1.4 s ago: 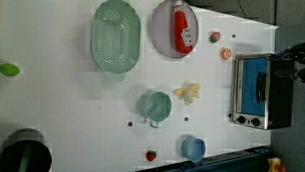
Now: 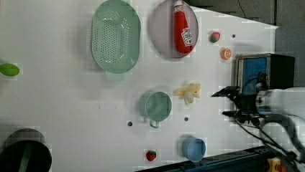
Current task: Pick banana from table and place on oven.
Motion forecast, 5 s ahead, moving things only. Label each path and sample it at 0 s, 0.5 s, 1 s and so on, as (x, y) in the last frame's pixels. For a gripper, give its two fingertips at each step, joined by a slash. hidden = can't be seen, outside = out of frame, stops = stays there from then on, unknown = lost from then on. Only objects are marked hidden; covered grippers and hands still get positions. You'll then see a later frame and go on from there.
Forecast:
peeled toy banana: (189, 93) (189, 93) (189, 93) (190, 92) (198, 87) (241, 78) (278, 80) (302, 86) (296, 88) (290, 90) (285, 93)
robot gripper: (211, 96)/(222, 114) (199, 86)/(210, 101) (186, 90)/(196, 104) (182, 92)/(191, 100) (190, 87)/(199, 93) (231, 78)/(241, 88) outside outside outside outside (284, 79)/(292, 94)

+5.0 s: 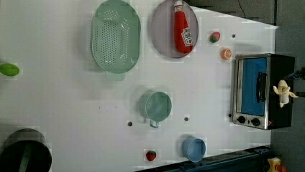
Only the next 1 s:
robot gripper: (284, 78)/(292, 94) (286, 83)/(295, 104) (289, 88)/(297, 113)

